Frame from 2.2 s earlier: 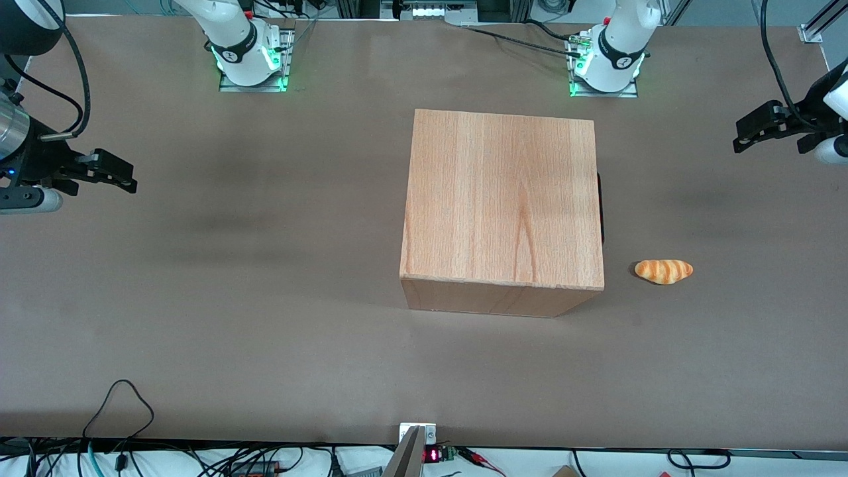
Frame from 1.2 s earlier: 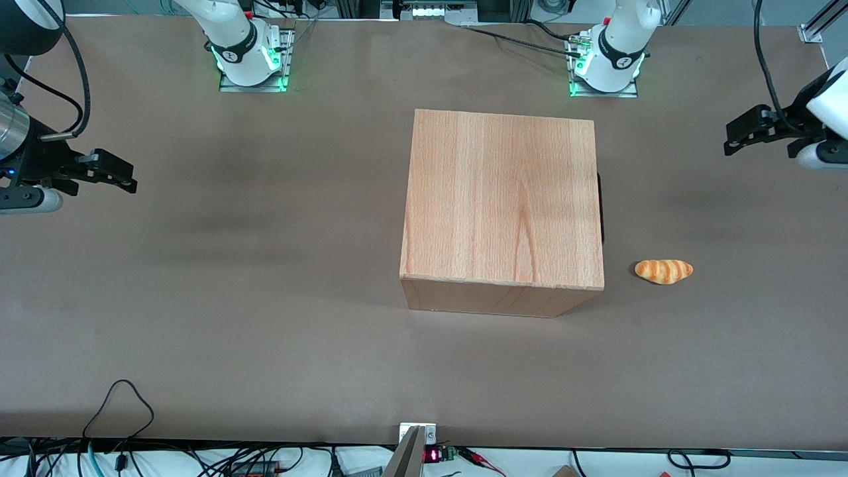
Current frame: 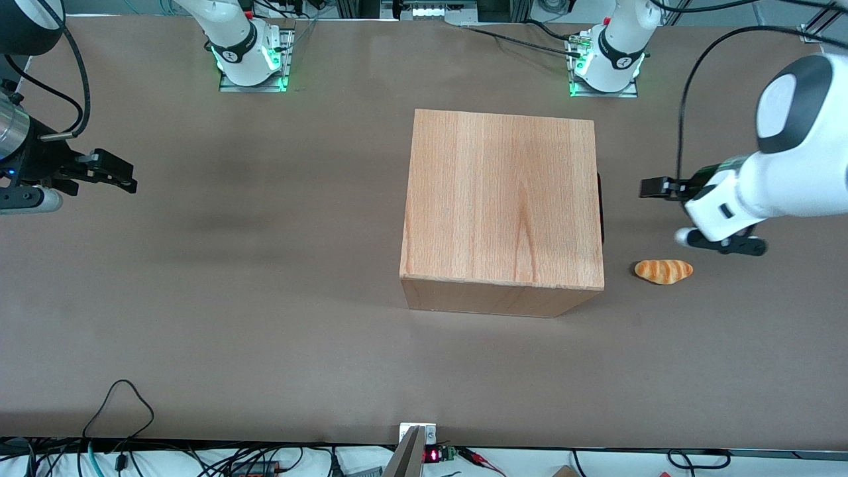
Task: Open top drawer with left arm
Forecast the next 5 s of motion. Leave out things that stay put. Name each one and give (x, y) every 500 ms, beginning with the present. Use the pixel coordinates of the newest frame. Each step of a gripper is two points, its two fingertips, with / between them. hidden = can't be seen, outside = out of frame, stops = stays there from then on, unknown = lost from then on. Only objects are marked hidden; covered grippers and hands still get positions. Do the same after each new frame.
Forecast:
wooden top drawer with black handle: (522, 216) (522, 216) (522, 216) (522, 216) (522, 216) (522, 216) (523, 216) (530, 216) (544, 217) (551, 217) (556, 217)
gripper: (644, 192)/(689, 199) (620, 205)/(660, 211) (609, 209)/(647, 215) (601, 210)/(638, 216) (598, 212)/(634, 218) (593, 214)/(629, 219) (592, 215)/(627, 220) (599, 220)/(635, 224) (616, 229)/(651, 230) (622, 232)/(657, 232) (629, 235)/(665, 236)

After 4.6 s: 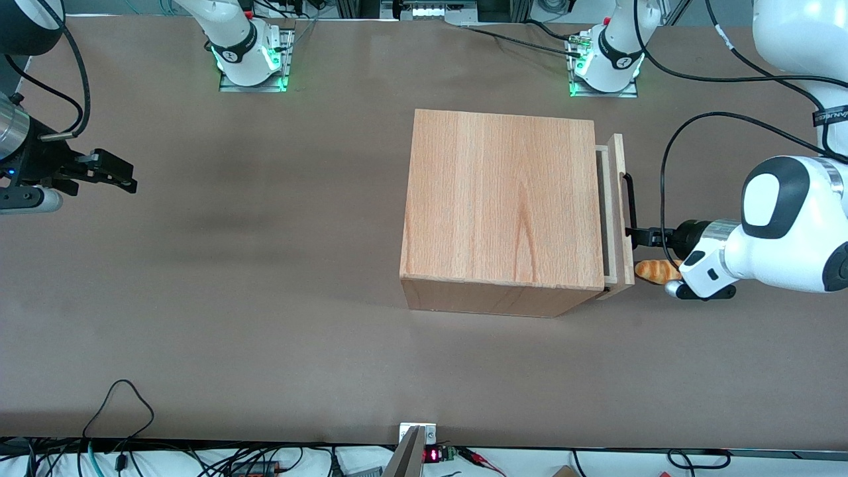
wooden top drawer with black handle: (553, 217) (556, 217) (570, 219) (584, 219) (596, 220) (609, 220) (623, 221) (635, 221) (645, 221) (653, 222) (656, 223)
gripper: (624, 233)/(660, 234) (630, 235)/(667, 236) (643, 237)/(679, 236) (656, 239)/(692, 237) (668, 240)/(703, 237) (684, 241)/(717, 236) (697, 243)/(730, 237) (709, 244)/(740, 237) (713, 245)/(745, 240) (725, 246)/(756, 240) (725, 246)/(756, 241)

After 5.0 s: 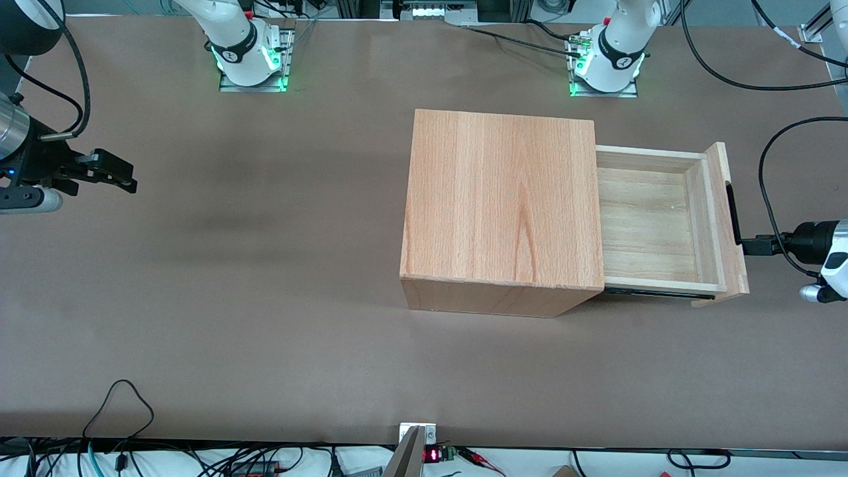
gripper: (725, 246)/(756, 241) (724, 247)/(755, 243) (722, 247)/(753, 244) (720, 246)/(751, 244) (717, 247)/(748, 246) (720, 246)/(752, 245) (735, 244)/(768, 244) (760, 240)/(796, 242) (738, 218)/(786, 223) (723, 191)/(776, 197) (733, 163)/(789, 165)

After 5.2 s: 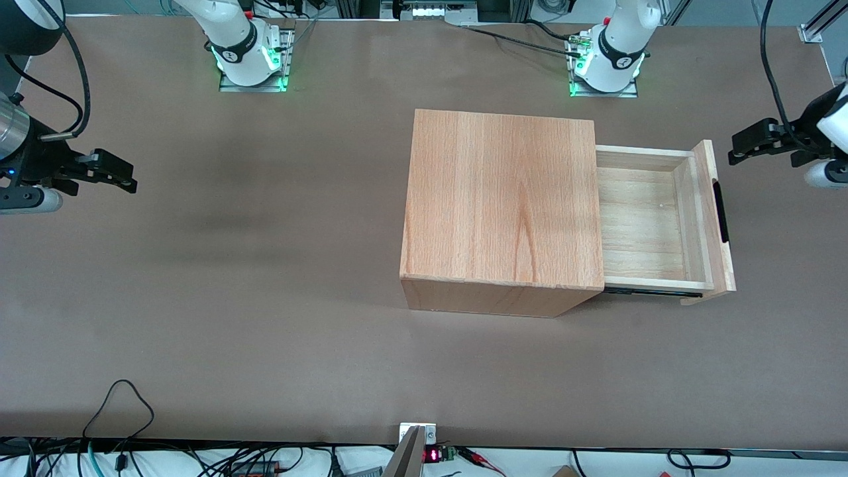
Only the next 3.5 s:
gripper: (732, 160)/(789, 162) (726, 159)/(783, 161) (727, 151)/(784, 152) (737, 157)/(794, 156) (723, 160)/(779, 160) (700, 153)/(755, 155) (702, 154)/(758, 155) (724, 165)/(779, 163)

